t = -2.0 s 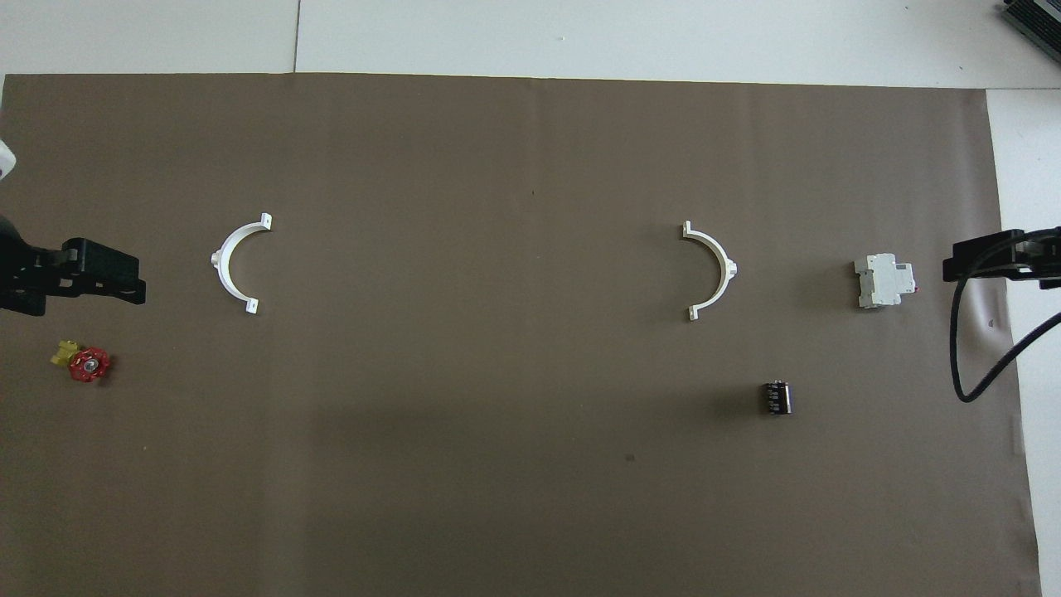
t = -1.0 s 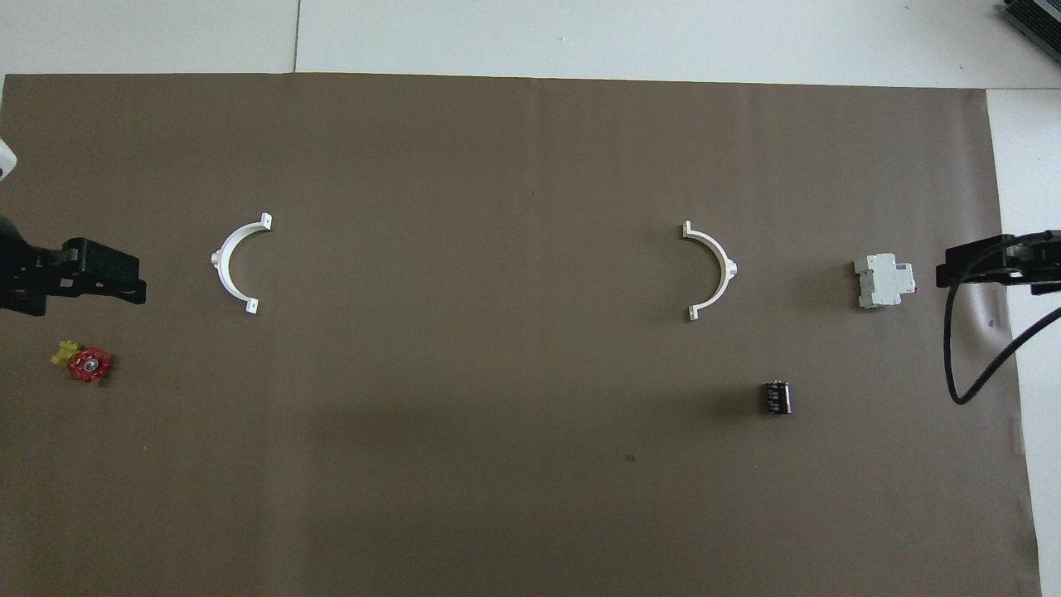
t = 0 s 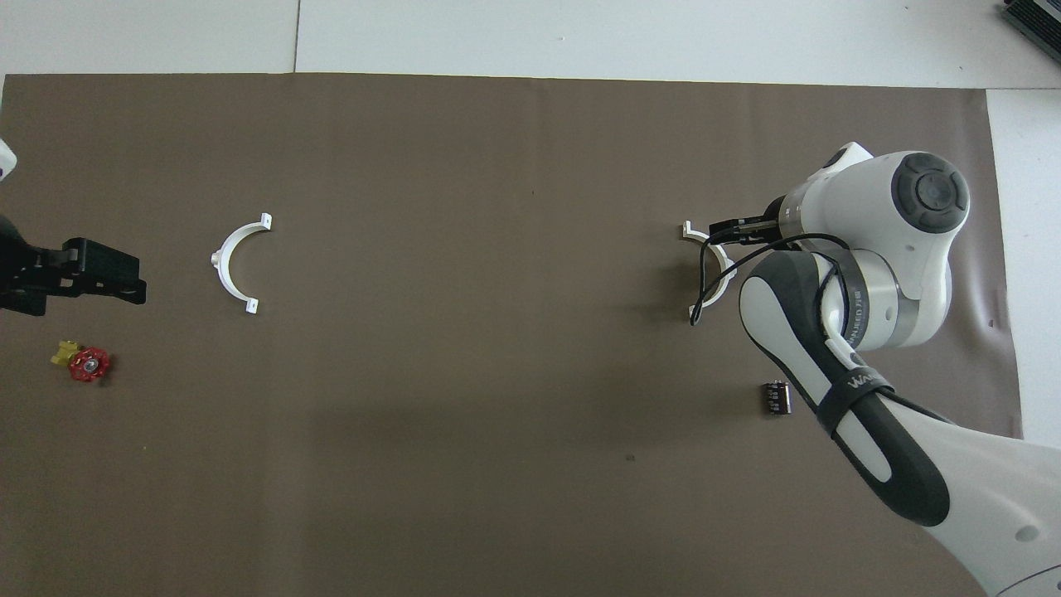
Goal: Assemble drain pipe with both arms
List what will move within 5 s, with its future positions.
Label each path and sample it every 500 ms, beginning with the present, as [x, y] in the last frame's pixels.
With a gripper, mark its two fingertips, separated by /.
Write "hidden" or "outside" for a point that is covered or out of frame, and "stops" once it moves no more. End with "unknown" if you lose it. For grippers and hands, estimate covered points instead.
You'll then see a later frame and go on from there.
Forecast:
white half-ring pipe clamp: [709, 270] [709, 270] [708, 269] [701, 261] [656, 240] [546, 247] [514, 271] [491, 301] [511, 306] stops
robot's right gripper: [780, 229]/[721, 233] [770, 254]/[715, 261] [760, 259]/[718, 265] [730, 255]/[718, 256] [680, 234]/[666, 233] [567, 255]/[553, 253] [524, 284]/[511, 284] [522, 293]/[509, 295] [541, 300]/[528, 301] [543, 300]/[531, 301] [555, 299]/[515, 303]

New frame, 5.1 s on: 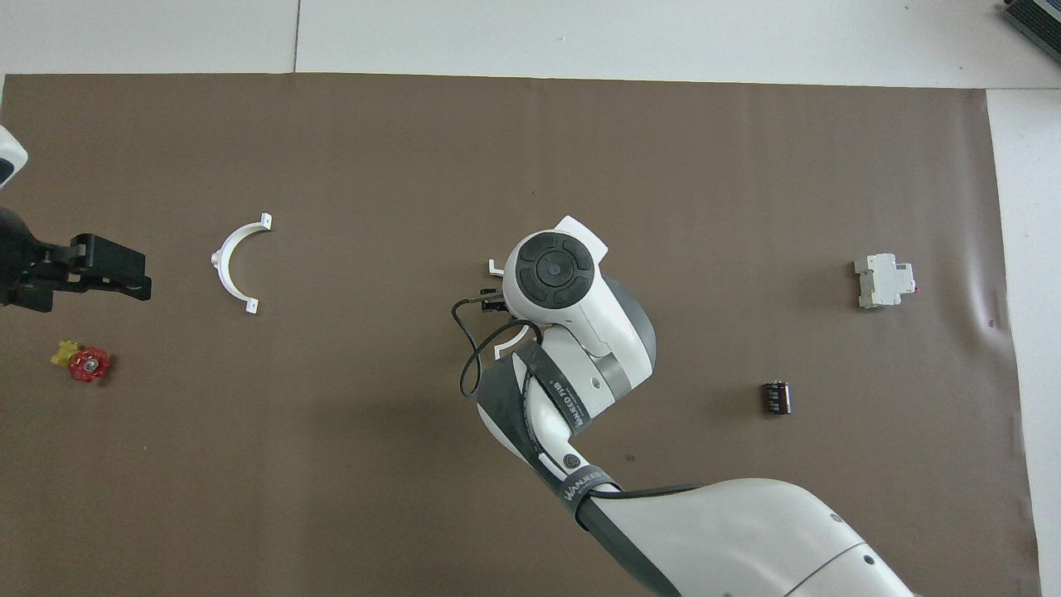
robot's left gripper: [136, 286]/[42, 298] [137, 286]/[43, 298] [95, 288]/[7, 301] [128, 249]/[52, 263] [168, 268]/[101, 281] [230, 308]/[170, 324] [234, 295]/[174, 312] [247, 276]/[189, 290] [250, 253]/[189, 262] stops
robot's right gripper: [559, 296]/[509, 301] [621, 261]/[555, 260] [758, 220]/[687, 206] [933, 225]/[855, 203] [1053, 268]/[963, 247] outside/[1005, 279] outside/[980, 289] outside/[974, 287] [1045, 294]/[952, 284] [1032, 287]/[940, 279] [1039, 288]/[946, 279]

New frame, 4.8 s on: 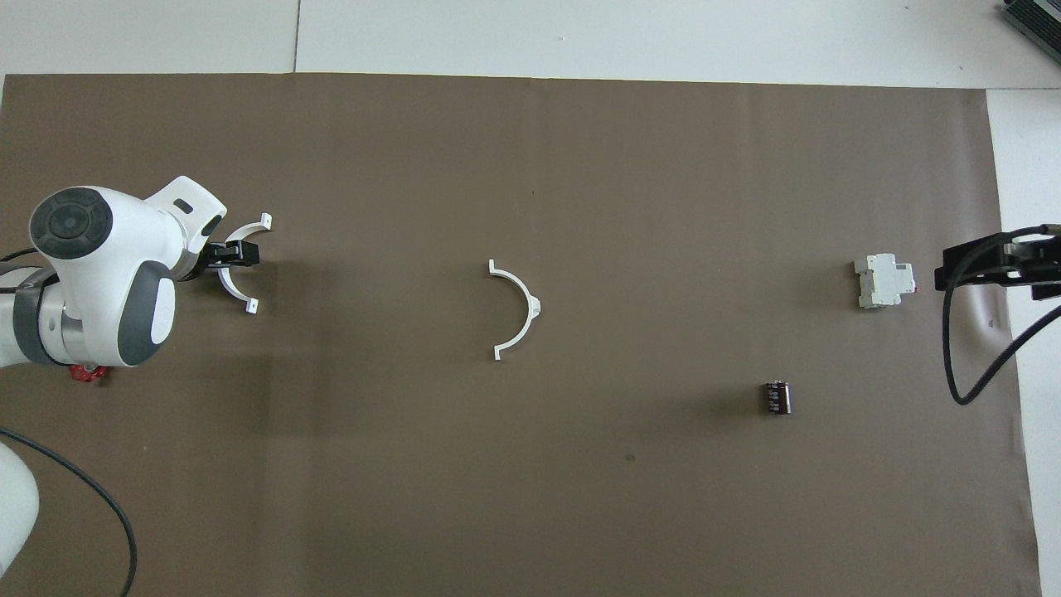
white half-ring pipe clamp: [240, 264] [240, 262] [238, 255] [247, 250] [256, 250] [319, 262] [363, 282] [386, 297] [421, 298] [432, 294] [444, 297]
robot's left gripper: [241, 254]/[181, 260] [243, 254]/[191, 260] [224, 253]/[207, 255] [235, 250]/[220, 253] [232, 248]/[215, 251] [307, 263]/[292, 267] [358, 285]/[343, 290] [378, 295]/[362, 296] [410, 289]/[394, 289] [421, 287]/[406, 288] [433, 294]/[418, 295]

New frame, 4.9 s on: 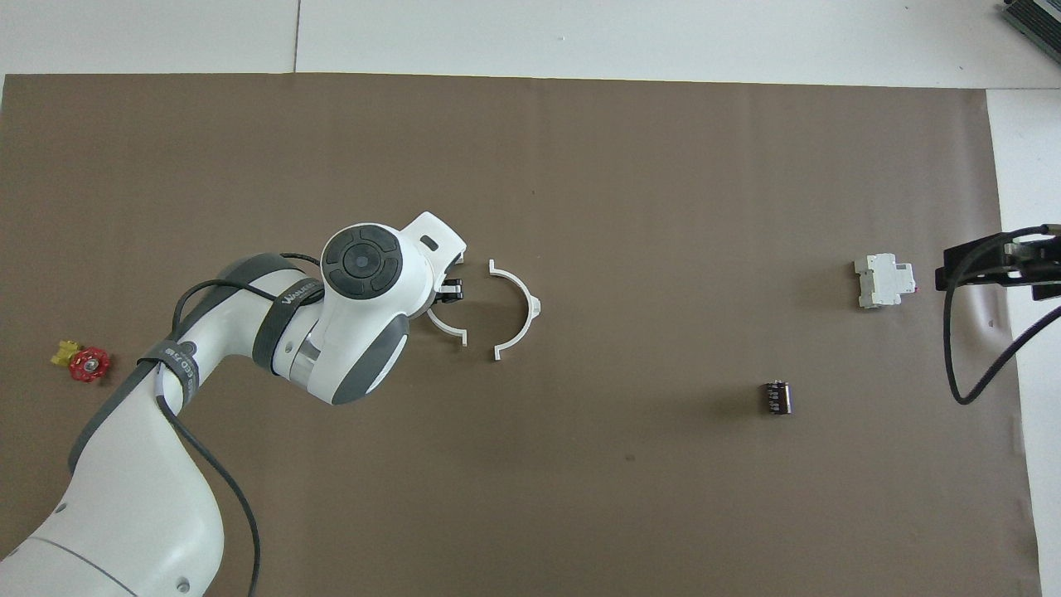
white half-ring pipe clamp: [443, 297] [453, 300] [458, 303] [467, 310] stops
robot's left gripper: [430, 293]/[415, 294] [439, 296]/[424, 297] [444, 299]/[429, 301] [454, 306]/[440, 308] [455, 307]/[441, 308] [456, 307]/[440, 308] [465, 305]/[429, 308] [467, 304]/[425, 308] [461, 295]/[411, 301] [412, 266]/[345, 275] [253, 235]/[175, 239]

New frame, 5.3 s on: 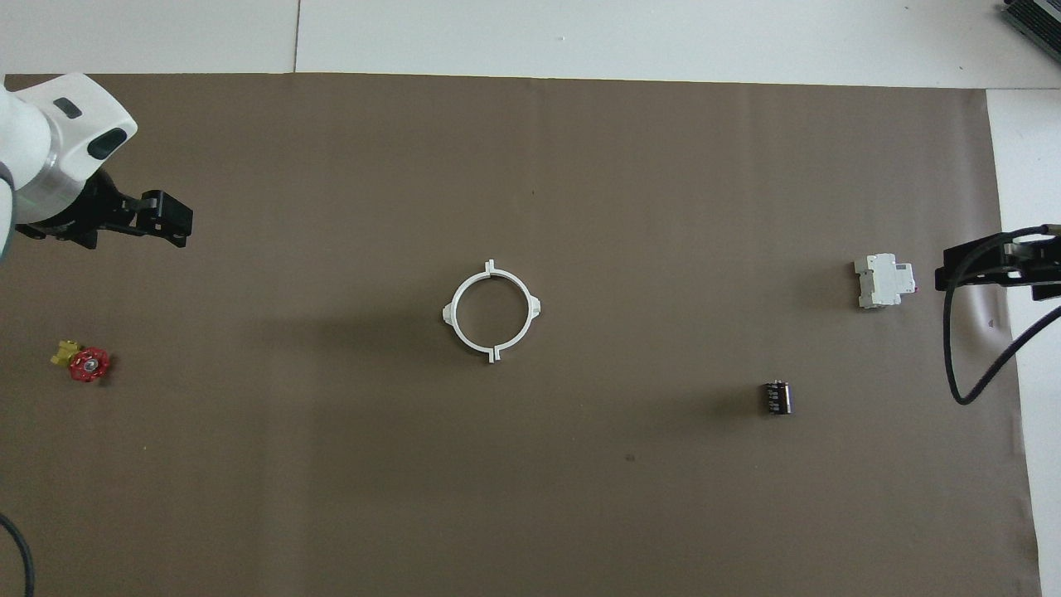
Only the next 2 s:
robot's left gripper: [163, 235]/[76, 238] [61, 252]/outside [77, 276]/outside [78, 285]/outside [101, 284]/[6, 283]

